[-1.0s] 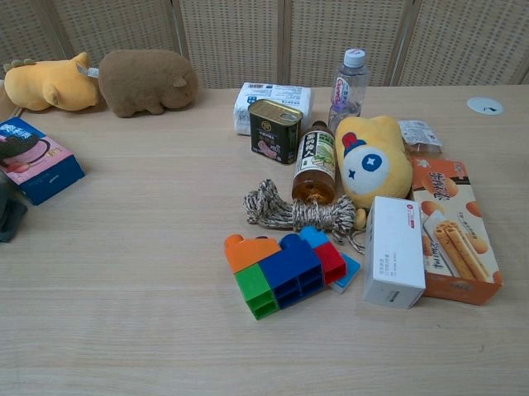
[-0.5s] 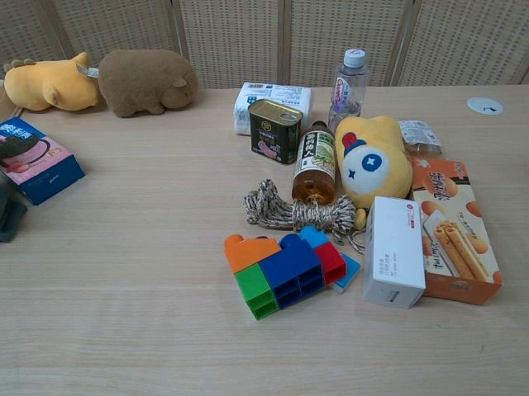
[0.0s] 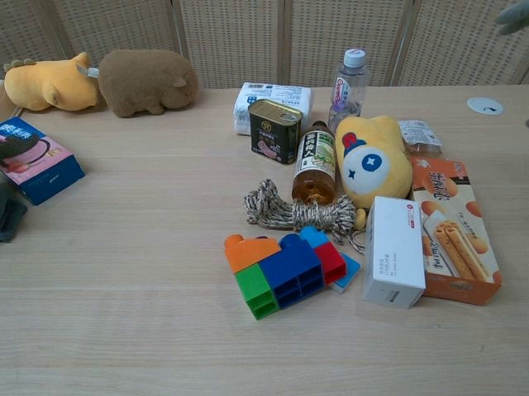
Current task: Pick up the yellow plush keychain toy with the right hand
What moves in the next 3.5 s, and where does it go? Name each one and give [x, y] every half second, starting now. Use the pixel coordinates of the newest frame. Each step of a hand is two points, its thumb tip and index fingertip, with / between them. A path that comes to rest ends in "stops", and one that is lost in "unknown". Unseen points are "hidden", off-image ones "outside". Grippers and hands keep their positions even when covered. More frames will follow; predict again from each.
yellow plush keychain toy: [373, 163] [373, 163] [373, 163] [372, 164] [375, 160] [388, 148] [416, 58] [436, 8]
right five-fingered robot hand: [527, 124]/[496, 21] [407, 140]/[380, 59] [366, 154]/[339, 85] [363, 171]/[338, 110] [362, 175]/[338, 119] [372, 155]/[355, 104] [401, 58]/[388, 20] outside

